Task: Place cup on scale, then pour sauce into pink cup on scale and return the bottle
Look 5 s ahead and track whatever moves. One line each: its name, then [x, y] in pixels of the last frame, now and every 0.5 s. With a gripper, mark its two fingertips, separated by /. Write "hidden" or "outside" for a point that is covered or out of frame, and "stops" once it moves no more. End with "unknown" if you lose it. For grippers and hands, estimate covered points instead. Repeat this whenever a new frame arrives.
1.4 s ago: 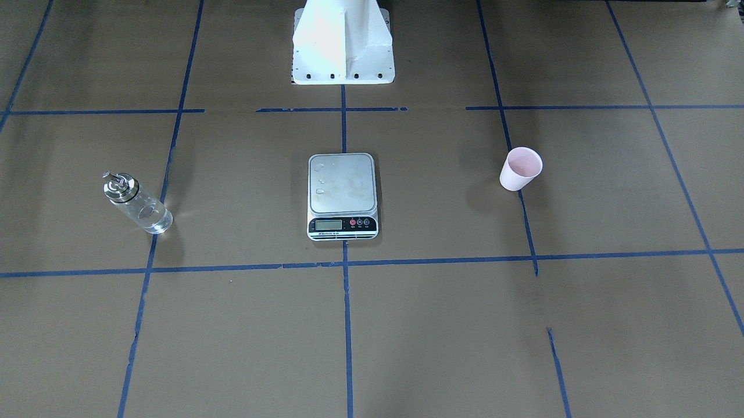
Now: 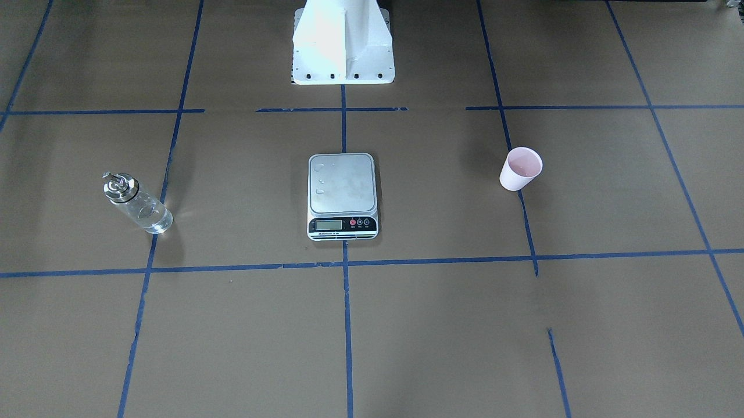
pink cup: [521, 168] [521, 168] [521, 168] [521, 168] [521, 168] [521, 168] [521, 168] [518, 167] [507, 150] [459, 153] [404, 159]
robot's left gripper: outside [726, 130]/[691, 111] [668, 149]/[629, 142] [602, 155]/[567, 157] [563, 154]/[530, 159] [560, 159]/[527, 164] [549, 166]/[517, 171] [538, 169]/[524, 171] [524, 155]/[523, 155] [460, 140]/[458, 140] [380, 144]/[378, 145]

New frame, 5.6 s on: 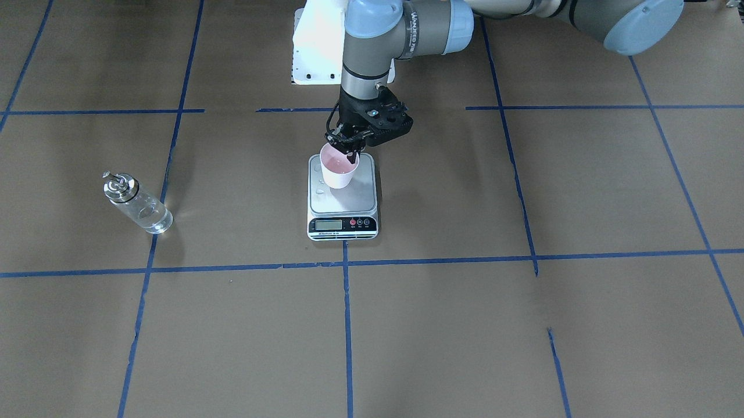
robot's left gripper: [353, 159]/[351, 160] [353, 162]/[352, 163] [362, 161]/[347, 167] [373, 151]/[335, 162] [402, 137]/[358, 144] [448, 123]/[403, 126] [488, 121]/[443, 121] [559, 116]/[511, 112] [599, 119]/[547, 114] stops
robot's right gripper: outside [22, 88]/outside [64, 71]/[20, 74] [113, 70]/[68, 69] [148, 93]/[101, 90] [150, 132]/[107, 134] [146, 146]/[100, 147] [153, 158]/[107, 159] [162, 167]/[118, 172] [159, 178]/[113, 183] [164, 192]/[119, 196]

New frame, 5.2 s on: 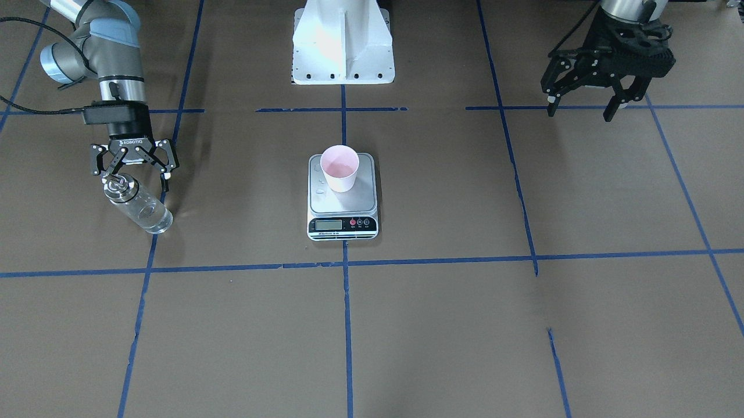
clear glass bottle with metal spout: [138, 204] [139, 205] [139, 206] [142, 201] [150, 180] [165, 164] [193, 155] [220, 146] [241, 142] [248, 145] [253, 152]
robot's left gripper: [603, 120]/[551, 114] [603, 120]/[551, 115] [601, 120]/[549, 115] [599, 118]/[547, 113] [600, 117]/[548, 112] [613, 117]/[560, 111] [724, 139]/[663, 126] outside outside stops
robot's right gripper: [163, 197]/[117, 201] [162, 207]/[116, 210] [167, 220]/[128, 223] [166, 217]/[130, 223] [171, 192]/[130, 196] [187, 188]/[144, 190] [214, 177]/[174, 176] [240, 168]/[208, 161] [256, 163]/[233, 151] [257, 166]/[243, 153] [262, 175]/[255, 162]

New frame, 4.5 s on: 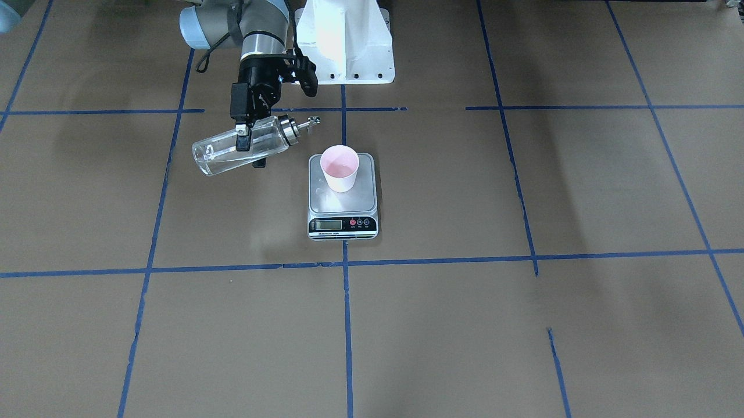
clear glass bottle with metal spout: [248, 145] [253, 152] [256, 157] [255, 157] [255, 156] [257, 156] [258, 155] [261, 154] [264, 153] [268, 152] [252, 154]
robot's right gripper: [257, 166]/[243, 153] [262, 175]/[255, 162] [258, 178]/[256, 165] [257, 179]/[258, 165] [257, 179]/[257, 165] [258, 178]/[258, 164] [261, 177]/[260, 163] [265, 175]/[261, 162] [266, 177]/[260, 164] [278, 173]/[262, 163] [280, 161]/[250, 156]

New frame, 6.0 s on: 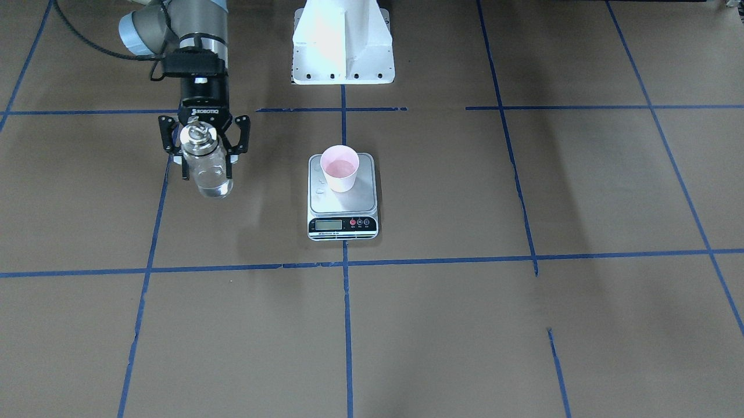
clear glass bottle with metal spout: [206, 159] [157, 191] [142, 204] [135, 206] [130, 207] [133, 206] [136, 204] stops
robot's right gripper: [202, 190]/[165, 190] [174, 211]/[140, 209] [157, 224]/[125, 222] [144, 223]/[111, 221] [145, 223]/[113, 221] [152, 220]/[119, 219] [154, 219]/[122, 218] [160, 215]/[118, 214] [166, 208]/[120, 207] [157, 181]/[111, 180] [153, 149]/[105, 152]

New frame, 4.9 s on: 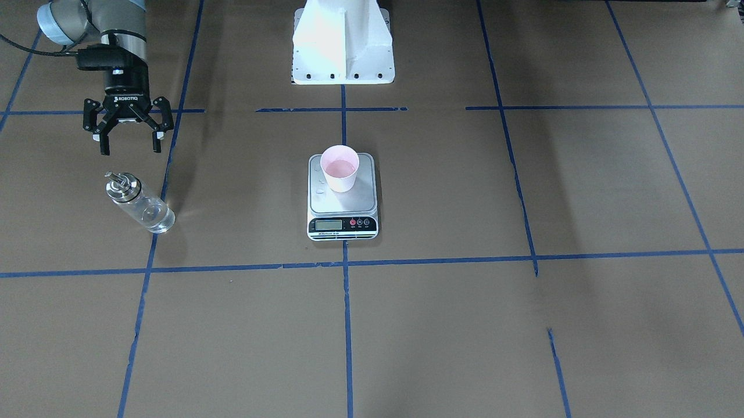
robot's right gripper: [157, 154]/[109, 156] [146, 131]/[94, 132] [119, 137]/[64, 137] [60, 138]/[1, 143] outside outside outside outside outside outside outside

